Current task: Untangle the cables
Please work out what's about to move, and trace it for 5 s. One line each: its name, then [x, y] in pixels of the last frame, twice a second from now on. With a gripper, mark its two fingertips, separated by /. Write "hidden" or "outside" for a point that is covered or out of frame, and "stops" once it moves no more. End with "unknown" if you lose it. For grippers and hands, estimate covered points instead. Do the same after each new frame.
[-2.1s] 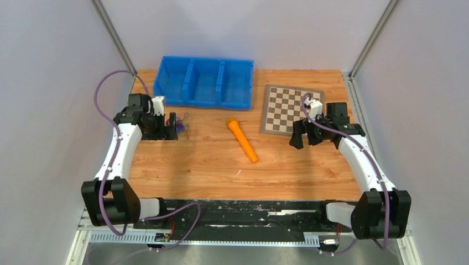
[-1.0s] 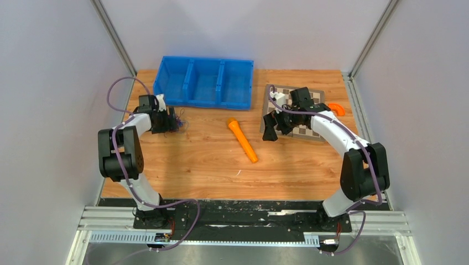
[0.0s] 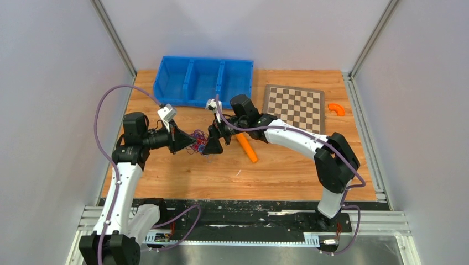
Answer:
dark purple cable: [197, 141] [201, 133] [205, 128] [205, 134] [204, 131] [202, 126] [191, 122] [191, 122] [191, 121] [191, 120] [202, 126]
red cable: [197, 142] [208, 135] [224, 132] [253, 144] [261, 148] [264, 150] stops
red cable: [197, 142] [208, 135] [224, 132] [253, 144] [261, 148] [264, 150] stops
blue cable: [199, 144] [209, 136] [226, 133] [258, 145] [265, 149] [268, 151] stops
purple and blue cable bundle: [198, 143] [208, 136] [225, 133] [255, 145] [263, 148] [266, 151] stops
robot's left gripper: [197, 140]/[197, 140] [185, 130]/[185, 130] [152, 132]/[152, 132] [153, 142]/[153, 142] [182, 125]/[182, 125] [188, 117]/[188, 117] [170, 113]/[170, 113] [178, 118]/[178, 118] [174, 98]/[174, 98] [178, 112]/[178, 112] [197, 122]/[197, 122]
robot's right gripper: [203, 151]/[208, 139] [219, 136]/[219, 136] [263, 122]/[263, 121] [273, 124]/[273, 123] [254, 138]/[264, 126] [223, 149]/[229, 136] [222, 122]/[222, 121] [216, 125]/[222, 107] [228, 135]/[229, 135] [213, 95]/[213, 95] [210, 131]/[212, 126]

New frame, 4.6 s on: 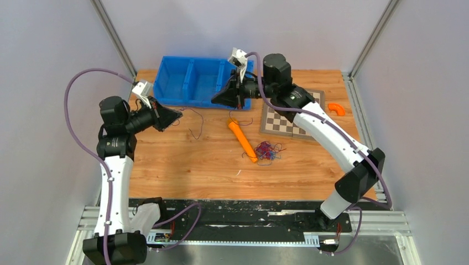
dark purple cable: [193, 121] [205, 128] [171, 87] [153, 54] [153, 45] [154, 41] [164, 62] [172, 87] stops
red cable: [265, 151] [265, 151] [265, 151] [265, 151] [265, 151] [265, 151] [265, 151] [265, 151] [267, 150] [251, 126] [219, 122]
red cable: [265, 151] [265, 151] [265, 151] [265, 151] [265, 151] [265, 151] [265, 151] [265, 151] [267, 150] [251, 126] [219, 122]
blue cable: [269, 152] [269, 152] [269, 152] [269, 152] [269, 152] [269, 152] [269, 152] [269, 152] [272, 154] [253, 131] [266, 132]
purple and blue cable bundle: [267, 152] [267, 152] [267, 152] [267, 152] [267, 152] [267, 152] [267, 152] [267, 152] [270, 152] [252, 130] [265, 132]
robot's left gripper: [182, 113]/[182, 113] [195, 118]/[195, 118] [168, 70]/[168, 70] [145, 44]/[145, 44] [145, 35]/[145, 35] [148, 31]/[148, 31] [164, 59]/[165, 59] [154, 64]/[171, 63] [173, 89]/[187, 96] [211, 114]/[218, 132] [238, 148]/[237, 153]
robot's right gripper: [212, 100]/[212, 99] [210, 138]/[213, 128] [227, 138]/[234, 125] [236, 137]/[244, 125] [241, 134]/[249, 122] [241, 135]/[249, 123] [246, 135]/[254, 124] [266, 150]/[278, 138] [273, 157]/[273, 156] [258, 134]/[258, 133] [241, 150]/[241, 150]

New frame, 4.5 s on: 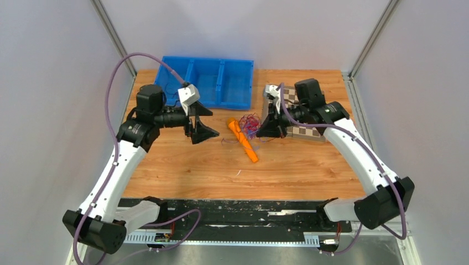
red cable: [249, 124] [216, 122] [183, 120] [164, 122] [191, 133] [208, 139] [205, 137] [196, 124] [195, 130] [195, 136] [189, 147]
red cable: [249, 124] [216, 122] [183, 120] [163, 121] [185, 126] [208, 132] [208, 134] [223, 121] [250, 118] [270, 122] [268, 135]
blue cable: [251, 130] [267, 132] [283, 135] [300, 144] [276, 168] stops
purple and blue cable bundle: [251, 128] [266, 132] [282, 136] [299, 145] [276, 166] [276, 170] stops
robot's left gripper: [213, 114]/[219, 133] [237, 149]/[237, 152] [183, 124]/[183, 124] [155, 119]/[155, 119] [176, 123]/[176, 123] [203, 128]/[203, 128] [201, 128]/[201, 128] [173, 127]/[173, 127] [162, 132]/[163, 132] [151, 141]/[151, 141] [128, 145]/[128, 145]
robot's right gripper: [256, 135]/[256, 134] [242, 150]/[242, 149] [281, 133]/[281, 132] [308, 134]/[309, 134] [286, 153]/[293, 141] [225, 146]/[227, 129] [216, 138]/[216, 137] [254, 119]/[254, 118] [281, 110]/[281, 110] [297, 108]/[297, 108] [314, 102]/[316, 101]

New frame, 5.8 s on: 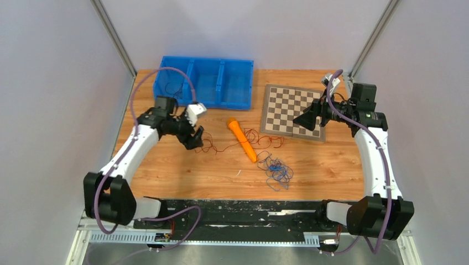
red cable: [215, 145] [218, 137] [211, 128] [196, 66] [198, 55] [201, 64] [200, 73] [204, 83] [205, 89] stops
red cable: [260, 139] [259, 137] [258, 135] [243, 124] [242, 123] [243, 122] [244, 123] [244, 123] [245, 123] [247, 125] [243, 118]
orange toy microphone: [243, 140] [242, 140] [242, 141] [235, 144] [233, 145] [237, 143] [241, 141] stops
robot's left gripper: [195, 133]/[203, 145] [226, 144]/[230, 152] [216, 104]/[216, 104] [197, 38]/[197, 38] [194, 20]/[194, 20] [196, 17]/[196, 17] [196, 43]/[196, 43] [192, 64]/[203, 66] [214, 84]/[225, 95] [245, 123]/[252, 136] [249, 130]/[249, 130]
robot's right gripper: [294, 120]/[303, 111] [294, 122]/[304, 114] [294, 124]/[304, 116] [294, 123]/[304, 115] [293, 124]/[302, 116] [292, 124]/[302, 117] [292, 126]/[301, 119] [292, 126]/[302, 119] [283, 133]/[293, 126] [294, 131]/[306, 126] [299, 133]/[312, 128]

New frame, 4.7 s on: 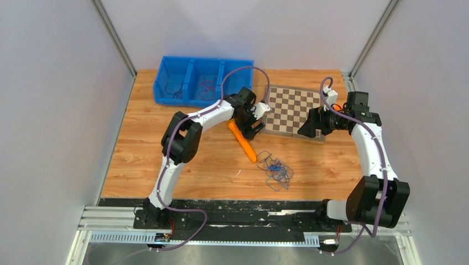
red cable: [248, 126] [236, 108] [222, 87] [212, 71] [209, 81] [208, 88] stops
blue cable: [277, 171] [277, 171] [277, 171] [277, 171] [277, 171] [277, 171] [277, 174] [270, 141] [258, 146] stops
purple and blue cable bundle: [276, 171] [276, 171] [276, 171] [276, 171] [276, 171] [276, 171] [277, 173] [269, 141] [257, 147] stops
robot's left gripper: [245, 127]/[253, 139] [252, 118]/[252, 118] [216, 43]/[216, 43] [206, 52]/[206, 52] [205, 62]/[210, 64] [195, 73]/[210, 78] [184, 81]/[201, 88] [208, 111]/[218, 121] [237, 131]/[243, 140] [242, 138]/[244, 146] [253, 150]/[253, 151]
robot's right gripper: [298, 132]/[311, 127] [299, 133]/[312, 129] [298, 133]/[311, 128] [298, 135]/[311, 130] [298, 136]/[310, 132] [281, 160]/[291, 149] [279, 179]/[280, 177] [276, 145]/[276, 144] [263, 148]/[263, 147] stops

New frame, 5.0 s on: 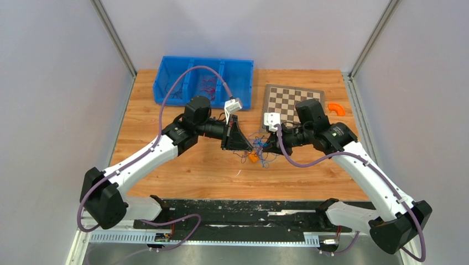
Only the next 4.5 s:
blue cable: [257, 146] [257, 137] [253, 122] [213, 69] [207, 48] [223, 50] [235, 59] [237, 65] [230, 59] [223, 53]
purple and blue cable bundle: [256, 148] [262, 142] [266, 138] [251, 151] [246, 155] stops
robot's left gripper: [253, 149]/[253, 149] [245, 128]/[245, 128] [224, 97]/[224, 97] [184, 49]/[184, 49] [180, 22]/[180, 22] [216, 30]/[216, 30] [228, 45]/[228, 45] [229, 49]/[229, 49] [218, 43]/[218, 43] [215, 35]/[215, 35]
robot's right gripper: [262, 151]/[262, 149] [273, 144]/[273, 143] [286, 152]/[286, 152] [294, 160]/[295, 159] [294, 165]/[298, 159] [289, 160]/[299, 146] stops

